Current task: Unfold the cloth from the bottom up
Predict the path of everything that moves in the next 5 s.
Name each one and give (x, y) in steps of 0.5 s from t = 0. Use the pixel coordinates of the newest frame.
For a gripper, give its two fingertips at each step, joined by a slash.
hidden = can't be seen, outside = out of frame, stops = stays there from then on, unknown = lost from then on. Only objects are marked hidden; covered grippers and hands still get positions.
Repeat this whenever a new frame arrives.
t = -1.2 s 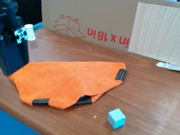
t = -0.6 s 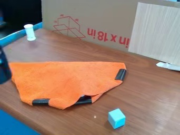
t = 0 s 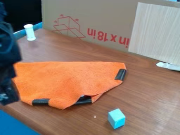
orange cloth: (65, 81) (65, 81) (65, 81) (65, 81) (65, 81) (64, 81) (64, 81) (64, 78) (62, 74) (59, 72) (57, 70)
white toy detergent bottle: (76, 82) (76, 82) (76, 82) (76, 82) (76, 82) (76, 82) (76, 82) (76, 82) (75, 80) (75, 79) (74, 78)
black robot gripper: (10, 95)/(12, 102) (31, 94)/(32, 103) (36, 97)/(36, 106) (39, 99)/(37, 108) (40, 100)/(38, 109) (37, 103)/(36, 107) (40, 91)/(40, 93) (47, 67)/(49, 68) (47, 53)/(50, 54) (45, 43)/(48, 44) (43, 37)/(47, 38)

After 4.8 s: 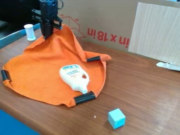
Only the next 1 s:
black robot gripper: (44, 37)/(47, 38) (42, 36)/(48, 38) (39, 35)/(49, 38)

